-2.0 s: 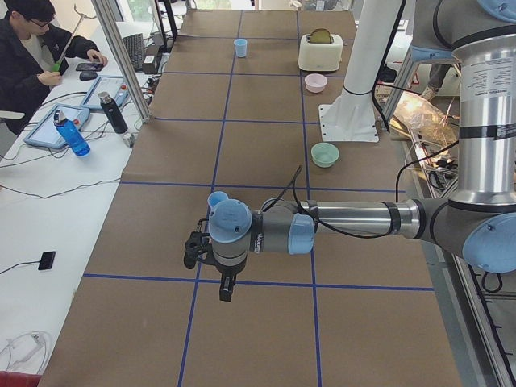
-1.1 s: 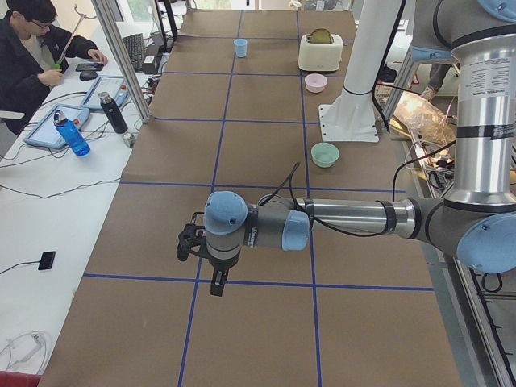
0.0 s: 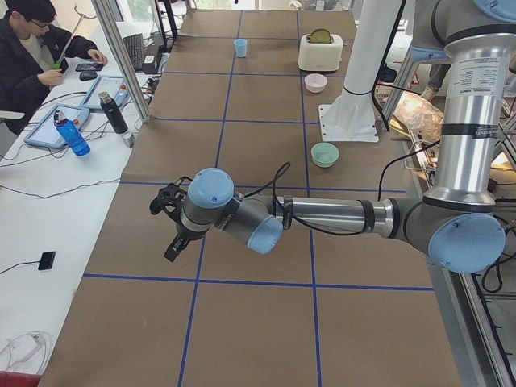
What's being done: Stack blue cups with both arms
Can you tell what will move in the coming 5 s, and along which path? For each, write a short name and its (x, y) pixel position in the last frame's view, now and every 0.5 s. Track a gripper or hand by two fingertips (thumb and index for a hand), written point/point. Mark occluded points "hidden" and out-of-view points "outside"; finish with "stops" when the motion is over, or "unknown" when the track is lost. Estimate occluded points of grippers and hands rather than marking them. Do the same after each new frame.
light blue cup: hidden hidden (219, 202) (219, 187) (220, 171) (224, 154) (242, 128) (256, 111) (258, 112) stops
robot's left gripper: (174, 256)/(193, 232) (186, 225)/(199, 203) (204, 217)/(211, 197) (213, 213)/(218, 201) (218, 199)/(218, 198) (219, 150)/(220, 150) (244, 119)/(244, 118) (256, 113)/(256, 113) (260, 114)/(260, 114) (260, 117)/(260, 116) (254, 115)/(255, 110)

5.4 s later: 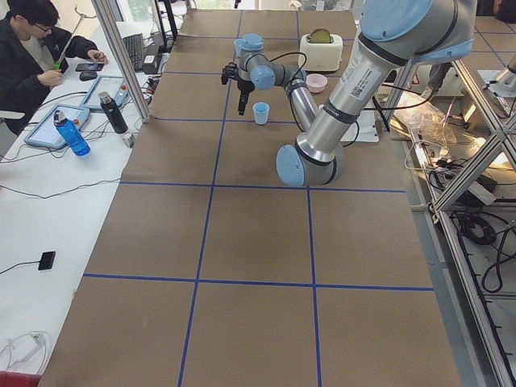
light blue cup: (240, 48) (240, 48) (240, 48) (240, 48) (240, 48) (240, 48) (234, 44) (230, 47) (233, 63) (244, 78) (258, 93)
hand on the left: (60, 70)/(63, 74) (60, 70)/(63, 74) (60, 70)/(63, 74) (56, 70)/(60, 75) (49, 70)/(54, 76) (50, 69)/(53, 74) (54, 74)/(56, 78) stops
robot's left gripper: (237, 117)/(242, 104) (202, 149)/(213, 134) (170, 213)/(186, 193) (191, 278)/(204, 251) (199, 290)/(211, 262) (199, 290)/(211, 262) (202, 292)/(213, 264) (215, 287)/(221, 258) (227, 284)/(231, 255) stops
robot's right gripper: (236, 13)/(232, 5) (237, 23)/(232, 15) (241, 34)/(235, 28) (240, 43)/(234, 37) (240, 45)/(235, 39) (239, 46)/(237, 43) (235, 43)/(235, 43) (227, 38)/(227, 38) (230, 51)/(230, 51) (247, 77)/(247, 76) (260, 88)/(260, 88)

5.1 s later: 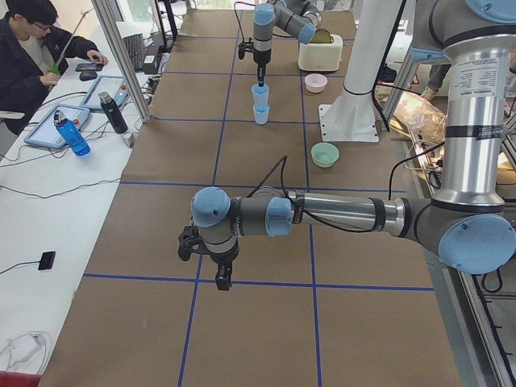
light blue cup: (260, 95) (260, 100) (260, 104) (260, 108) stops
robot's right gripper: (261, 89)/(261, 88) (260, 92)/(260, 92) (261, 96)/(261, 96) (259, 102)/(259, 101) (256, 101)/(257, 94) (233, 77)/(234, 68) (217, 35)/(215, 27) (230, 15)/(228, 7) (247, 16)/(246, 8) stops

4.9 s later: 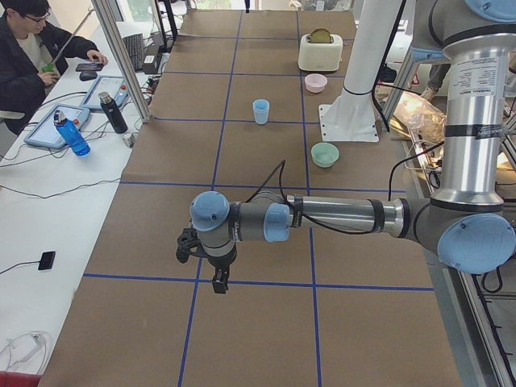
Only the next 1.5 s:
grabber stick with green handle: (65, 45) (62, 41) (59, 38) (52, 36)

